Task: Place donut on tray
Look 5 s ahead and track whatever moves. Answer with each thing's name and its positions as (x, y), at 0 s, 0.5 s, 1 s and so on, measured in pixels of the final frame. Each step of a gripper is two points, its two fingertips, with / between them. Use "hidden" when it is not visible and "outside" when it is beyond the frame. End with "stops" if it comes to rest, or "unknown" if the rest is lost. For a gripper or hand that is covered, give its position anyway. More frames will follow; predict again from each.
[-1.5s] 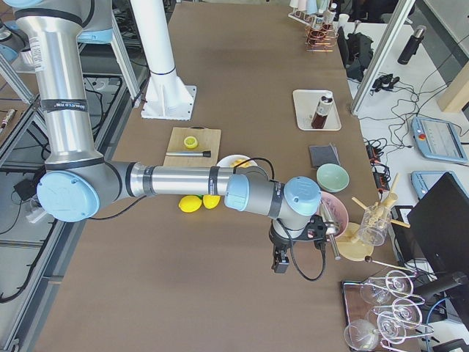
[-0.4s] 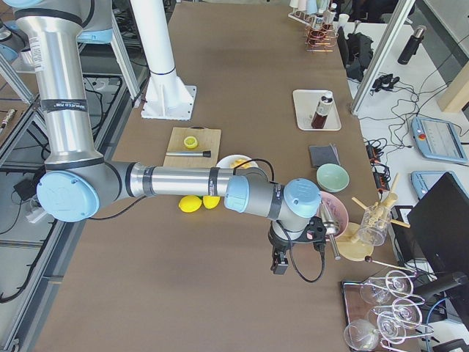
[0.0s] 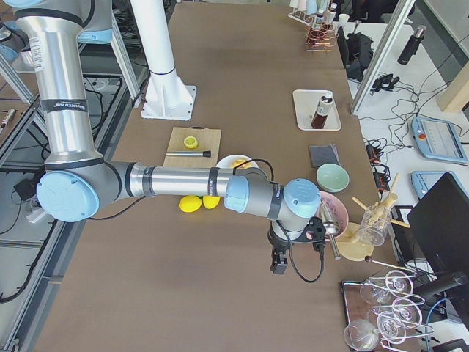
white plate with donut: (237, 174) (237, 174) (237, 174) (237, 174) (237, 174) (237, 174) (237, 174) (241, 173) (255, 147) (271, 115) (275, 89)
robot's left gripper: outside/(268, 1) outside outside outside/(272, 1) outside/(273, 1) outside/(274, 1) outside/(273, 1) outside/(273, 2) outside/(274, 2) outside/(279, 1) (285, 1)/(283, 4)
robot's right gripper: (272, 240)/(274, 267) (276, 234)/(282, 260) (281, 212)/(287, 237) (272, 183)/(273, 204) (251, 180)/(250, 200) (242, 182)/(240, 199) (240, 185)/(238, 198) (239, 192)/(239, 193) (245, 178)/(245, 179) (265, 140)/(265, 140) (270, 96)/(270, 96)

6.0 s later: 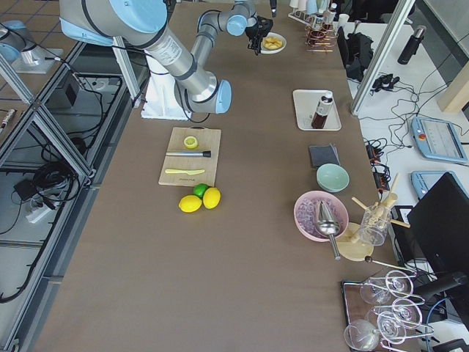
white plate with donut: (271, 43) (270, 41) (269, 39) (270, 38) (270, 38) (271, 38) (273, 41) (285, 47) (300, 65) (315, 83) (323, 95)
robot's left gripper: (274, 16)/(274, 17) (270, 25)/(269, 27) (268, 28)/(268, 29) (268, 29)/(267, 30) (267, 30)/(267, 30) (268, 30)/(268, 30) (272, 33)/(272, 33) (283, 45)/(283, 45) (294, 67)/(295, 67) (306, 81)/(307, 81) (306, 90)/(306, 90)
robot's right gripper: (259, 52)/(259, 52) (257, 48)/(257, 48) (258, 47)/(257, 48) (258, 47)/(258, 47) (259, 46)/(259, 47) (263, 44)/(261, 48) (271, 41)/(264, 54) (284, 75)/(280, 88) (296, 113)/(295, 128) (295, 155)/(298, 173) (290, 182)/(294, 202)

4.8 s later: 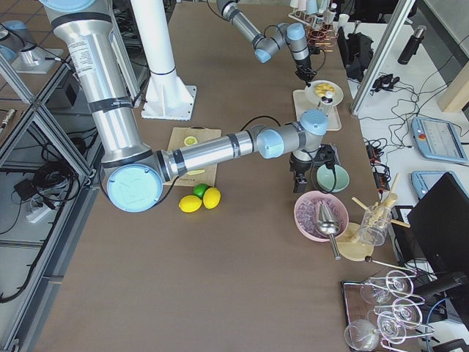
white plate with donut: (324, 93) (321, 97) (318, 100) (315, 103) stops
robot's left gripper: (308, 87)/(308, 87) (299, 88)/(303, 90) (285, 70)/(291, 75) (277, 38)/(279, 43) (272, 6)/(271, 12) outside outside outside stops
robot's right gripper: (291, 175)/(295, 195) (289, 185)/(293, 205) (286, 190)/(289, 210) (281, 203)/(286, 226) (271, 232)/(275, 257) (257, 248)/(258, 276) (255, 249)/(255, 277) stops

